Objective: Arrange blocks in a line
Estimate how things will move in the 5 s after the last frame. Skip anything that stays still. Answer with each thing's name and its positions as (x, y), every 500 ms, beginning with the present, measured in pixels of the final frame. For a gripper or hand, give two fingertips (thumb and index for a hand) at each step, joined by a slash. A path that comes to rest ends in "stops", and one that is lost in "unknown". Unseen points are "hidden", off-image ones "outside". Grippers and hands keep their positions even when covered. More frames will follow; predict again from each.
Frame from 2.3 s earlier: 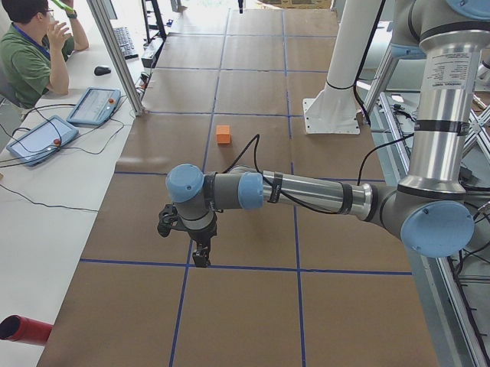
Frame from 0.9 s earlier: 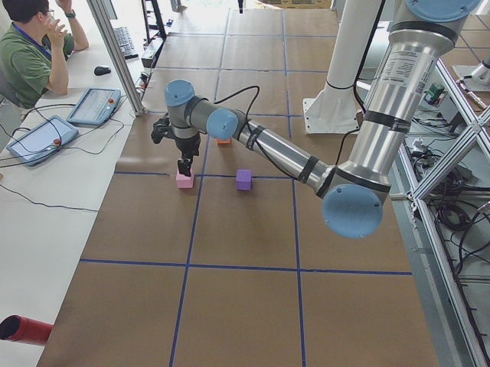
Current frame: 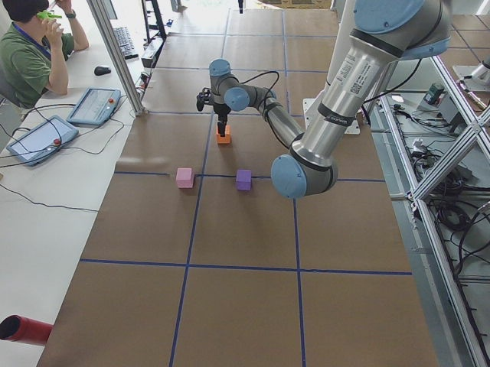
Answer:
orange block: (223, 135) (223, 135) (223, 135) (223, 135) (223, 135) (222, 134) (219, 134) (217, 136) (215, 147) (212, 157) (212, 166)
black robot gripper: (221, 136)/(222, 131) (224, 135)/(225, 130) (223, 136)/(224, 132) (223, 138)/(224, 132) (223, 139)/(224, 133) (222, 140)/(223, 134) (219, 139)/(220, 133) (216, 141)/(218, 136) (213, 151)/(215, 146) (211, 162)/(213, 156) (211, 171)/(213, 164)

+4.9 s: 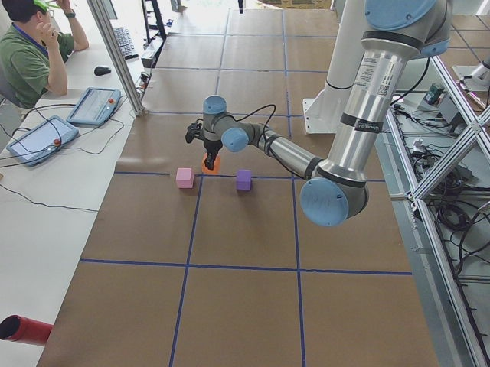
orange block: (211, 164) (216, 170) (217, 173) (217, 176) (217, 178) (217, 179) hidden hidden (217, 179) stops
black robot gripper: (209, 169)/(211, 163) (215, 175)/(217, 169) (215, 178)/(217, 172) (212, 180)/(215, 174) (204, 178)/(207, 173) (187, 177)/(190, 173) (173, 221)/(176, 217) (177, 256)/(180, 252) (195, 277)/(198, 272) (206, 284)/(209, 279) (214, 283)/(216, 278)
human hand on the left: (44, 25)/(51, 23) (44, 25)/(51, 23) (49, 23)/(57, 22) (52, 22)/(60, 22) (50, 21)/(58, 20) (48, 20)/(56, 19) (60, 28)/(70, 28) (67, 34)/(78, 37) (67, 38)/(79, 44) (68, 40)/(80, 48) (69, 41)/(81, 50)

